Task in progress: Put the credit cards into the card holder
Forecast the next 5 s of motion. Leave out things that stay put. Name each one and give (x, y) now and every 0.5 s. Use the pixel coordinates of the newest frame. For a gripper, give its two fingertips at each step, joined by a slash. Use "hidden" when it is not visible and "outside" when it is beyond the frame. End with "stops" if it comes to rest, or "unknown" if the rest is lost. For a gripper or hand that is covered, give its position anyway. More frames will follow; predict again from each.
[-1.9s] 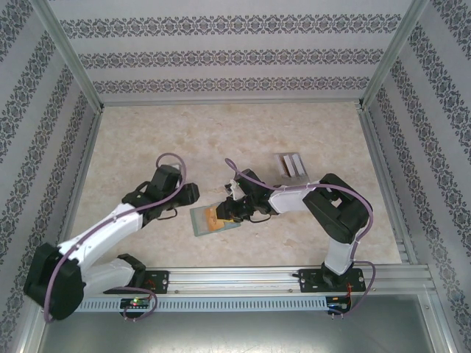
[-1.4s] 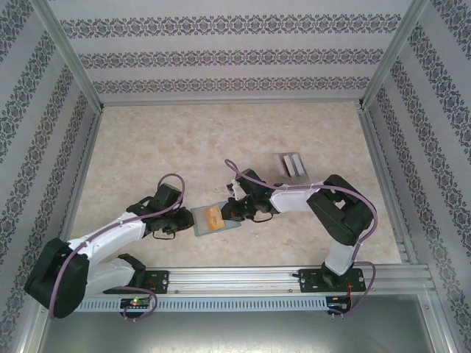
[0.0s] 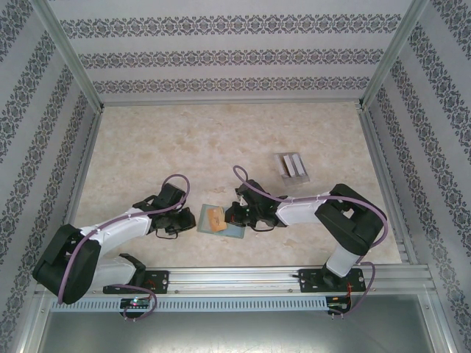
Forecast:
orange credit card: (217, 219) (222, 219) (227, 219) (234, 218) (233, 214) (230, 212) (230, 212) (229, 212) (231, 209) (236, 214) (233, 220)
green card holder with clear sleeves: (222, 221) (226, 221) (229, 221) (232, 220) stops
robot's left gripper: (191, 225)/(194, 224) (202, 221)/(204, 221) (207, 221)/(207, 221) stops
robot's right gripper: (226, 220)/(226, 220) (229, 220)/(229, 220) (236, 220)/(236, 221) (241, 222)/(242, 222) (239, 219)/(239, 219) (239, 221)/(240, 222) (240, 215)/(247, 219) (236, 210)/(242, 214) (239, 206)/(240, 206) (246, 212)/(247, 213) (242, 217)/(242, 218)

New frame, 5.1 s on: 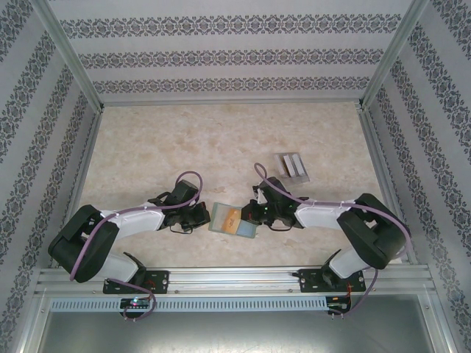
orange credit card: (232, 221) (226, 218) (220, 215) (222, 217) (222, 217) (222, 217) (222, 217) (221, 217) (220, 216) (219, 215) (217, 214)
robot's left gripper: (209, 220)/(209, 220) (209, 220)/(209, 220) (208, 220)/(208, 220) (200, 212)/(200, 212) (201, 195)/(203, 194) (194, 197)/(200, 197) (194, 194)/(201, 194) (190, 195)/(197, 195) stops
robot's right gripper: (241, 217)/(241, 217) (235, 214)/(235, 214) (224, 207)/(227, 209) (238, 206)/(245, 208) (247, 219)/(257, 221) (244, 215)/(252, 217) (239, 216)/(248, 217) (222, 218)/(229, 218) (238, 211)/(248, 213) (230, 213)/(240, 214) (223, 211)/(232, 213)

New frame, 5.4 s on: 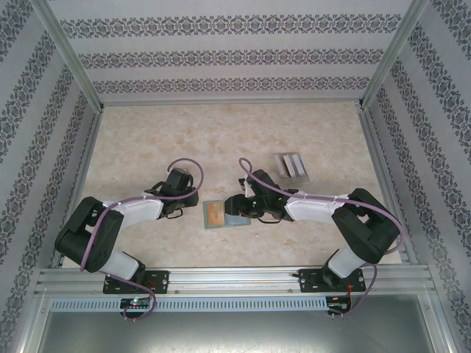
orange credit card: (216, 213) (211, 214) (204, 213) stops
green card holder with clear sleeves: (227, 213) (223, 213) (215, 213) stops
robot's left gripper: (187, 196)/(194, 195) (186, 196)/(194, 195) (186, 195)/(193, 194) (182, 194)/(189, 192) (182, 194)/(189, 192) (182, 194)/(189, 192) (177, 193)/(185, 191) (167, 193)/(179, 189) (168, 193)/(181, 189) stops
robot's right gripper: (225, 209)/(235, 211) (223, 212)/(234, 214) (199, 209)/(207, 210) (219, 203)/(229, 205) (221, 209)/(232, 212) (216, 210)/(226, 212) (204, 207)/(213, 209) (201, 203)/(210, 204) (261, 165)/(276, 163) (289, 164)/(306, 161) (288, 166)/(304, 164)

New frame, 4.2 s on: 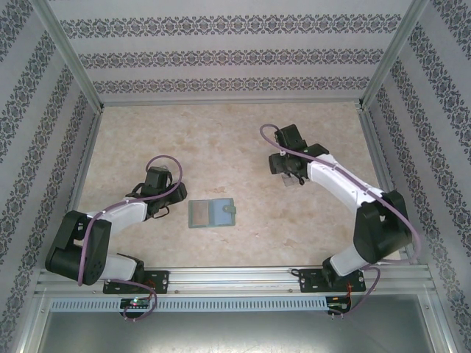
blue credit card: hidden hidden hidden hidden hidden (299, 165) (294, 162) (265, 184) (223, 211) (216, 213) (219, 215)
clear stand with cards: (293, 168) (293, 168) (293, 168) (293, 168) (298, 168) (302, 168) (305, 168) hidden (304, 168) stops
robot's left gripper: (169, 194)/(182, 190) (169, 194)/(182, 190) (169, 194)/(182, 190) (169, 194)/(182, 190) (169, 194)/(182, 190) (169, 194)/(183, 190) (169, 194)/(183, 190) (170, 194)/(183, 190) (179, 201)/(188, 199) (186, 217)/(192, 215) (187, 219)/(191, 217)
robot's right gripper: (276, 164)/(292, 162) (290, 164)/(306, 162) (287, 167)/(303, 165) (287, 167)/(303, 165) (296, 167)/(312, 164) (304, 162)/(314, 161) (303, 163)/(303, 163) (270, 183)/(271, 183) (227, 210)/(227, 211) (220, 212)/(220, 212) (223, 214)/(223, 215)

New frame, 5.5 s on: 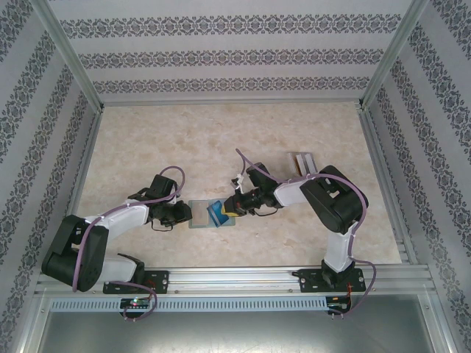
robot's right gripper: (222, 212)/(223, 213) (220, 208)/(221, 209) (221, 209)/(222, 210) (221, 210)/(222, 211) (221, 211)/(222, 211) (221, 212)/(222, 213) (217, 210)/(218, 211) (212, 206)/(215, 208) (211, 208)/(213, 210) (209, 210)/(213, 212) (217, 211)/(224, 213)

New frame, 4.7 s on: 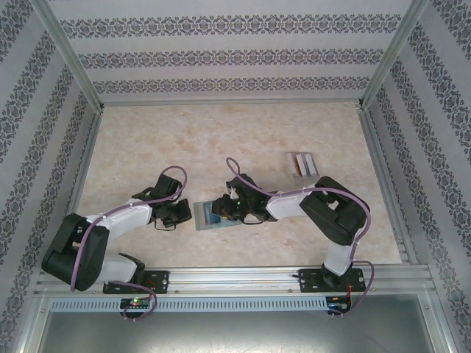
green card holder with clear sleeves: (217, 214) (222, 216) (227, 218) (229, 219) (230, 220) (228, 225) (226, 230) (226, 230) (216, 225) (213, 222) (212, 221)
blue credit card: (213, 213) (217, 215) (222, 218) (221, 219) (222, 220) (219, 223) (217, 225) (218, 225) (207, 224) (203, 223) (202, 222)
robot's left gripper: (189, 217)/(190, 217) (193, 217)/(193, 217) (200, 215)/(200, 214) (204, 213)/(204, 213) (206, 212)/(206, 212) (207, 211)/(207, 211) (205, 213)/(209, 212) (195, 225)/(206, 222) (189, 224)/(203, 220) (186, 231)/(197, 227) (193, 228)/(198, 226)
robot's right gripper: (212, 211)/(217, 214) (217, 212)/(226, 213) (218, 217)/(230, 216) (214, 217)/(226, 216) (220, 219)/(232, 217) (212, 228)/(224, 226) (226, 228)/(238, 226) (245, 236)/(256, 235) (230, 215)/(238, 214) (221, 217)/(234, 213) (225, 215)/(234, 211)

